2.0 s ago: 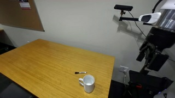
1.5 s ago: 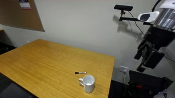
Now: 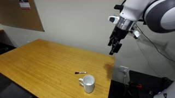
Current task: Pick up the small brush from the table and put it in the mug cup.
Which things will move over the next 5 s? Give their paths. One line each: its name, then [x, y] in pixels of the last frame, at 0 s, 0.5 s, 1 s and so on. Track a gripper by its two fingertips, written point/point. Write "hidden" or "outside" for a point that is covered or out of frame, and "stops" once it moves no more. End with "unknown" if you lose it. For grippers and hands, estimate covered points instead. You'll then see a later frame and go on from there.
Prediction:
gripper: [109, 46]/[110, 54] [99, 48]/[100, 56] [95, 51]/[96, 59] [95, 51]/[96, 60] [93, 54]/[94, 61] [90, 55]/[91, 63] [88, 59]/[90, 66] [88, 62]/[90, 69] [88, 64]/[90, 71] [87, 66]/[89, 73] [85, 67]/[86, 74]

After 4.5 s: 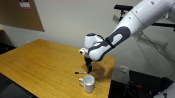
gripper: [87, 66]/[89, 72] [85, 67]/[86, 74] [84, 67]/[85, 74] [83, 67]/[84, 74] [83, 67]/[83, 74] [82, 68]/[82, 74] [82, 69]/[82, 74] [82, 70]/[82, 73] [82, 70]/[82, 73] stops

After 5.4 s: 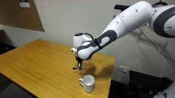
black and white marker-like brush: [79, 69] [80, 65] [81, 61] [84, 58] [88, 57] [92, 57] [94, 57] [95, 57] hidden hidden hidden
gripper: [80, 68]/[80, 69] [81, 65]/[81, 66] [82, 61]/[81, 62] [86, 58]/[86, 59] [89, 56]/[89, 57] [92, 56]/[93, 57] [95, 55]/[96, 56] [95, 55]/[96, 56] [95, 55]/[96, 55] [97, 52]/[98, 52] [97, 49]/[98, 49]

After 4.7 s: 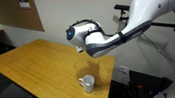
black and white marker-like brush: hidden hidden hidden hidden hidden hidden hidden hidden [87, 66] [87, 70] [87, 72]
gripper: [98, 50]/[99, 51] [95, 48]/[96, 48] [91, 47]/[93, 47] [91, 49]/[92, 49] [91, 52]/[92, 52] [88, 55]/[90, 55] [86, 58]/[87, 58] [85, 61]/[87, 61] [86, 64]/[87, 64] [86, 68]/[87, 68] [86, 69]/[87, 69]

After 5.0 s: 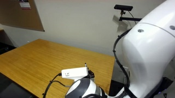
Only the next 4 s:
black and white marker-like brush: [87, 72] hidden hidden [90, 83] stops
gripper: [86, 69]/[87, 69] [84, 71]/[90, 70] [81, 68]/[92, 67] [86, 54]/[96, 55] [90, 47]/[100, 48] [90, 46]/[100, 46] [91, 49]/[101, 52] [92, 49]/[100, 54] [92, 50]/[97, 57]

